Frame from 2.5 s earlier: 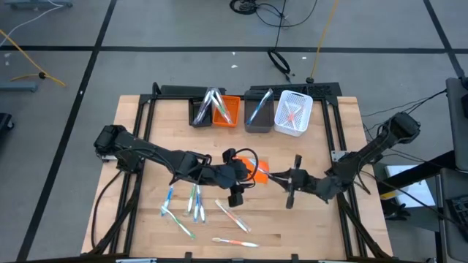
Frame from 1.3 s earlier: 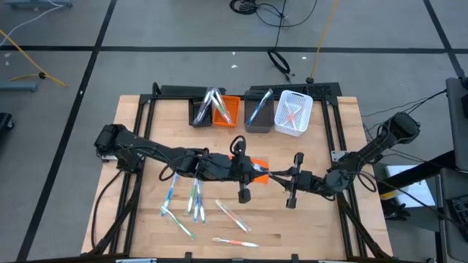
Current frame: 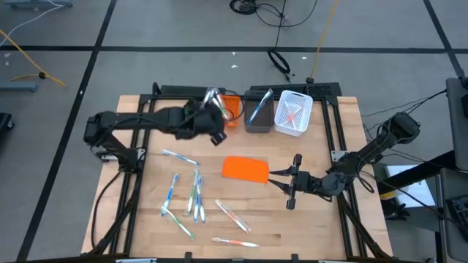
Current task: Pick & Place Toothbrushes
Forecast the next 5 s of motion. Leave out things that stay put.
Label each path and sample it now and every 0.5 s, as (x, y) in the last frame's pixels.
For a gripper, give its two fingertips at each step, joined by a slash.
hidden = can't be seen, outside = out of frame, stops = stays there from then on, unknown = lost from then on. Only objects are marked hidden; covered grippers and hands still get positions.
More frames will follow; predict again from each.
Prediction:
blue wrapped toothbrush: (216, 107) hidden (204, 107) stops
robot's left gripper: (215, 116)/(215, 117) (204, 102)/(205, 102) (200, 107)/(200, 107) (199, 106)/(199, 107) (198, 102)/(199, 103) (194, 99)/(202, 103) (192, 121)/(199, 127) (182, 144)/(184, 154) (179, 152)/(181, 161) (180, 157)/(180, 165) (182, 162)/(182, 162)

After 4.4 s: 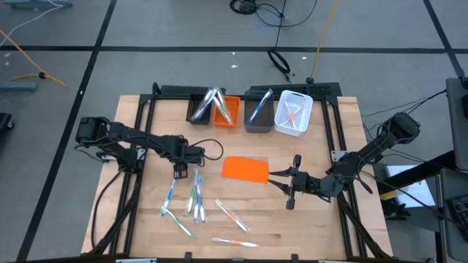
blue wrapped toothbrush: (181, 157) (180, 162) (186, 160) (209, 156) (222, 159) (236, 162) (241, 164) stops
robot's left gripper: (180, 155)/(181, 164) (182, 162)/(182, 162) (187, 159)/(187, 160) (212, 156)/(212, 156) (224, 159)/(224, 159) (238, 163)/(238, 163) (244, 166)/(244, 166) stops
robot's right gripper: (268, 179)/(269, 174) (268, 179)/(269, 174) (268, 179)/(269, 174) (268, 179)/(269, 173) (264, 175)/(265, 169) (257, 166)/(258, 161) (249, 160)/(249, 155) (246, 161)/(247, 156) (240, 162)/(240, 156) (238, 160)/(238, 159) (238, 161)/(238, 160)

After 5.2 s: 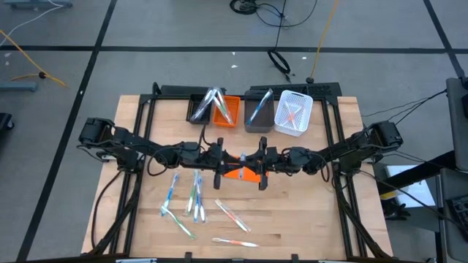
blue wrapped toothbrush: (242, 166) (244, 165) (249, 148) (254, 117) (260, 101) (256, 103) (257, 103) (253, 104) (251, 110) stops
robot's left gripper: (243, 163)/(243, 166) (243, 159)/(243, 169) (243, 159)/(243, 170) (243, 160)/(243, 171) (243, 160)/(243, 171) (242, 158)/(243, 170) (242, 159)/(243, 170) (242, 159)/(243, 170) (242, 159)/(242, 170) (239, 160)/(241, 170) (239, 169)/(239, 179)
robot's right gripper: (238, 161)/(238, 160) (240, 160)/(240, 159) (245, 141)/(245, 141) (252, 108)/(253, 108) (259, 92)/(259, 92) (256, 93)/(257, 93) (255, 95)/(257, 94) (254, 97)/(259, 94) (254, 95)/(261, 93) (242, 115)/(245, 110) (238, 155)/(237, 149)

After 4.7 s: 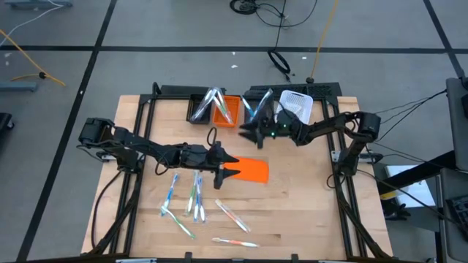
orange wrapped toothbrush: (233, 216) (233, 216) (233, 216) (233, 216) (233, 216) (233, 216) (231, 217) (226, 218) (232, 207) (237, 197) (243, 186)
robot's right gripper: (238, 132)/(239, 126) (239, 172)/(238, 165) (245, 202)/(245, 192) (250, 216)/(249, 206) (243, 230)/(243, 219) (242, 228)/(242, 217) (241, 230)/(241, 219) (241, 225)/(241, 222) (244, 218)/(244, 218) (251, 204)/(251, 203) (256, 191)/(256, 191)

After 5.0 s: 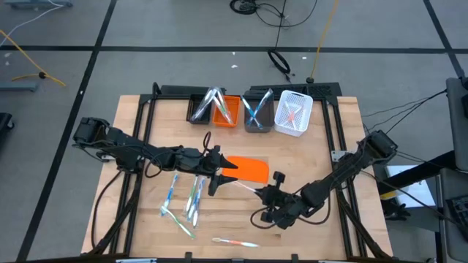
orange wrapped toothbrush: (243, 186) (241, 182) (240, 180) (241, 177) (242, 175) (241, 167) (236, 163) (238, 166) (248, 168) (257, 169) (263, 169)
robot's left gripper: (238, 168)/(238, 179) (238, 170)/(237, 181) (231, 178)/(231, 189) (231, 181)/(231, 182) (232, 174)/(232, 174) (230, 164)/(230, 164) (231, 166)/(231, 166) (228, 166)/(228, 166) (245, 170)/(245, 170) (257, 172)/(257, 172) (258, 172)/(258, 172)
robot's right gripper: (256, 191)/(256, 191) (256, 186)/(256, 185) (252, 182)/(252, 182) (251, 184)/(251, 182) (252, 184)/(253, 177) (263, 177)/(265, 171) (255, 174)/(257, 168) (263, 172)/(263, 166) stops

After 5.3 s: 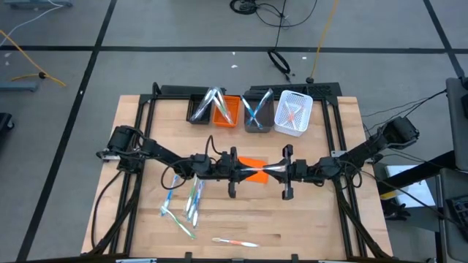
orange wrapped toothbrush: (263, 169) (263, 172) (267, 161) (277, 133) (286, 120) (290, 116) stops
robot's left gripper: (258, 170)/(258, 171) (258, 165)/(258, 176) (246, 161)/(247, 176) (244, 168)/(245, 182) stops
robot's right gripper: (263, 170)/(263, 169) (262, 171)/(262, 170) (269, 160)/(269, 159) (281, 133)/(281, 132) (291, 116)/(292, 115) (299, 105)/(299, 105) (295, 105)/(295, 105) (289, 110)/(290, 109) (289, 109)/(292, 107) (290, 104)/(297, 101) (291, 86)/(299, 83)

